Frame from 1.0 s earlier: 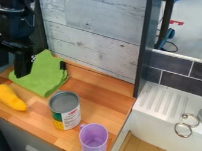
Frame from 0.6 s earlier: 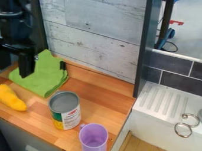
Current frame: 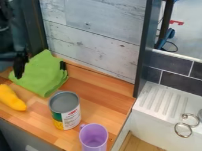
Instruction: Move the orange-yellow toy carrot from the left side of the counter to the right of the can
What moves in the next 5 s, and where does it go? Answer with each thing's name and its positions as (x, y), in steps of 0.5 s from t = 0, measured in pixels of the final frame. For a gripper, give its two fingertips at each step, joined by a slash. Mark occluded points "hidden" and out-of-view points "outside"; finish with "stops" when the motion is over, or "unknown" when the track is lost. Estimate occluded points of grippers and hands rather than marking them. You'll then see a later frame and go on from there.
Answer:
orange-yellow toy carrot: (8, 96) (8, 96) (7, 97) (7, 96) (13, 79) (62, 56) (94, 72) (106, 83) (104, 91) (103, 99) (102, 100)
black robot gripper: (18, 78)/(0, 79) (23, 88)/(0, 95) (22, 96)/(0, 104) (18, 98)/(1, 105) (21, 83)/(8, 89) (68, 59)/(55, 60) (99, 77)/(87, 76) (111, 89)/(97, 86) (109, 95)/(92, 91) (107, 102)/(87, 96) (85, 93)/(64, 85)

